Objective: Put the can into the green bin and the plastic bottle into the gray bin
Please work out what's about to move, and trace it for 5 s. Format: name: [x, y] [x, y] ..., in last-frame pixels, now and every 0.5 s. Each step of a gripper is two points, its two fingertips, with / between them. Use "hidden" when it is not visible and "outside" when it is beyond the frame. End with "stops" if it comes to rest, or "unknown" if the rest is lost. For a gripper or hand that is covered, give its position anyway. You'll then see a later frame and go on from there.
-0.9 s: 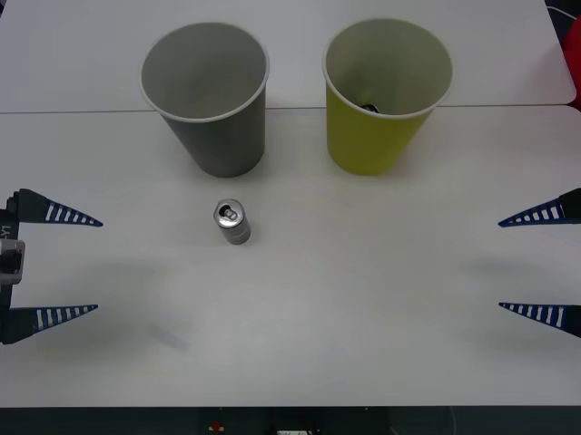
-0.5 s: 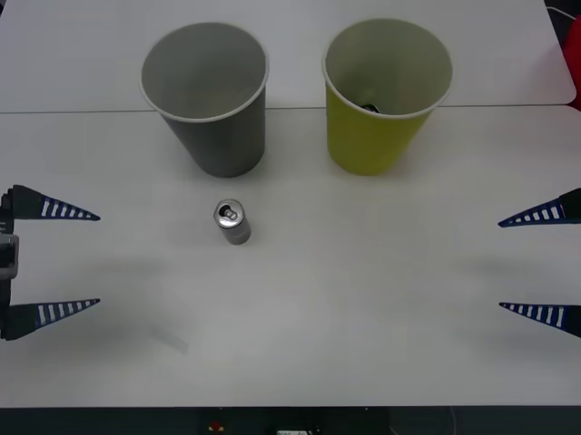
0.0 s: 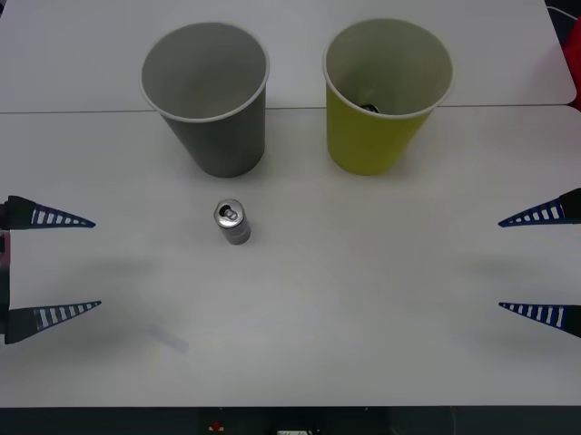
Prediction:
silver and black can: [232, 222] [232, 222] [232, 222] [232, 222] [232, 222] [232, 222] [232, 222] [232, 223] [232, 223] [229, 223] [210, 217]
robot's left gripper: [95, 302]/[90, 230] [120, 298]/[107, 233] [143, 292]/[123, 234] [176, 280]/[148, 230] [212, 265]/[179, 222] [243, 249]/[207, 212] [260, 235]/[223, 200] [259, 225]/[235, 204] [250, 218]/[247, 216] [243, 227]/[241, 224] [230, 225]/[228, 222]

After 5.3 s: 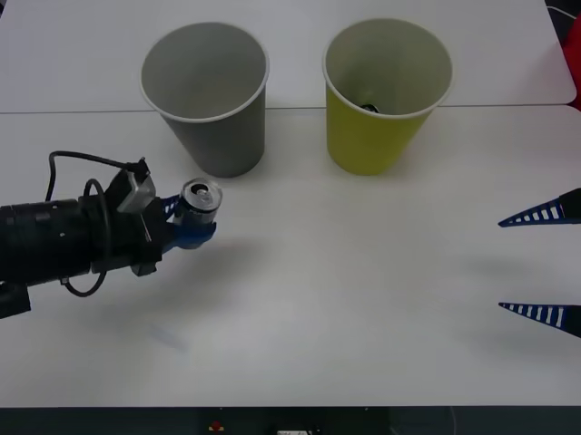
silver and black can: [197, 213] [213, 188] [250, 160] [312, 109] [361, 59] [396, 37] [407, 29] [393, 95] [389, 111] stops
robot's left gripper: [212, 216]/[211, 213] [218, 200]/[216, 196] [265, 172]/[263, 168] [316, 122]/[313, 119] [376, 49]/[373, 46] [410, 30]/[407, 27] [410, 36]/[400, 28] [412, 52]/[368, 6] [377, 55]/[339, 8] [283, 121]/[264, 56] [190, 181]/[183, 111]

